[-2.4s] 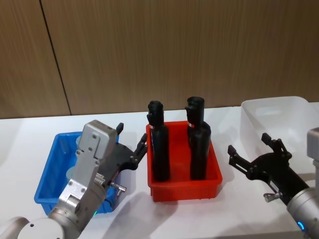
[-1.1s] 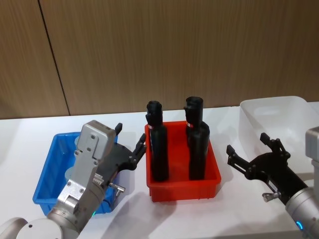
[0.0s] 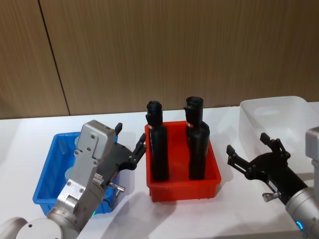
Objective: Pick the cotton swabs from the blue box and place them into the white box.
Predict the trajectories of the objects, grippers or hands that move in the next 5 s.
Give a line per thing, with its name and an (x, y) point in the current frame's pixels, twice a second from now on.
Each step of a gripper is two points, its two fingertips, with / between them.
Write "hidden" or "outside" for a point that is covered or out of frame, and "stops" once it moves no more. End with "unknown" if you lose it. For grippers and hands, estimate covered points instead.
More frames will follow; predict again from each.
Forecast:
cotton swab jar with blue lid: (78, 181) hidden (80, 181) (79, 181) (78, 181) (79, 181) (79, 181) (80, 181) (79, 181) (79, 179) (82, 172)
robot's left gripper: (120, 129)/(142, 139) (113, 129)/(134, 138) (95, 134)/(116, 139) (79, 141)/(107, 145) (65, 150)/(97, 152) (60, 159)/(91, 160) (61, 166)/(91, 167) (63, 170)/(92, 171) (66, 173)/(94, 174) (69, 174)/(89, 175) (73, 162)/(92, 165)

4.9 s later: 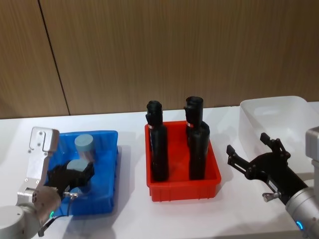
cotton swab jar with blue lid: (79, 176) (96, 154) (117, 140) (130, 138) (138, 138) (147, 138) (151, 138) stops
robot's left gripper: (71, 166)/(90, 168) (86, 142)/(105, 148) (109, 126)/(128, 135) (126, 123)/(144, 134) (137, 123)/(154, 133) (143, 123)/(159, 133) stops
robot's right gripper: (229, 147)/(261, 135) (229, 147)/(261, 135) (229, 147)/(261, 135) (229, 147)/(261, 135) (229, 147)/(261, 135) (229, 147)/(261, 135) (229, 147)/(261, 135) (229, 147)/(261, 135) (228, 146)/(259, 134) (221, 148)/(249, 134) (205, 150)/(230, 134)

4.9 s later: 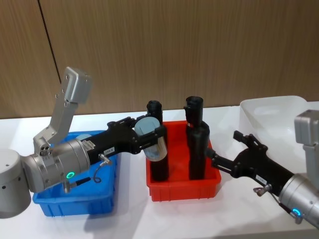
robot's right gripper: (208, 150)/(234, 134) (192, 154)/(215, 135) (178, 159)/(200, 139) (170, 158)/(191, 138) (163, 155)/(184, 136) (155, 160)/(175, 139) (149, 160)/(169, 139) (145, 157)/(165, 135) (140, 155)/(158, 136) (140, 153)/(153, 139) (140, 153)/(152, 139)

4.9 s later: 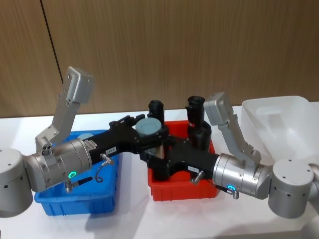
cotton swab jar with blue lid: (151, 139) (164, 135) (178, 131) (197, 126) (240, 113) (279, 104) (297, 118) (293, 161) (301, 174) stops
robot's right gripper: (140, 153)/(152, 139) (140, 152)/(153, 138) (152, 148)/(166, 135) (186, 135)/(201, 124) (229, 116)/(245, 109) (267, 110)/(285, 105) (286, 116)/(304, 113) (289, 119)/(314, 116) (289, 118)/(318, 115) (290, 117)/(318, 114) (284, 120)/(312, 116)

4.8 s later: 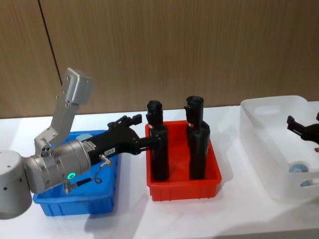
robot's left gripper: (140, 121)/(164, 136) (133, 124)/(160, 140) (125, 126)/(154, 142) (117, 127)/(149, 142) stops
robot's right gripper: (289, 118)/(318, 115) (269, 127)/(298, 121) (249, 137)/(279, 129) (232, 146)/(263, 135) (229, 147)/(261, 135) (229, 147)/(261, 135) (227, 146)/(258, 134) (215, 147)/(243, 132) (204, 143)/(227, 128) (199, 136)/(220, 124) (193, 136)/(212, 124)

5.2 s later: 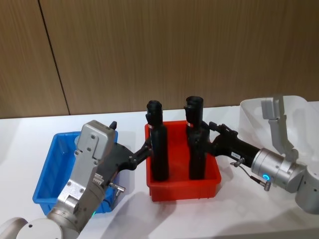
cotton swab jar with blue lid: hidden hidden hidden hidden hidden (301, 174) (301, 174) (303, 175) (308, 177) stops
black folded umbrella: (198, 153) (200, 153) (199, 153) (199, 138) (199, 123) (221, 100) (254, 86) (287, 111) (300, 146) (306, 152) (306, 152)
robot's right gripper: (190, 136)/(209, 124) (184, 140)/(202, 127) (183, 141)/(196, 132) (184, 136)/(193, 130) (188, 109)/(196, 103) (206, 80)/(217, 74) (243, 69)/(255, 64) (283, 80)/(296, 76) (297, 89)/outside (301, 89)/outside (303, 88)/outside

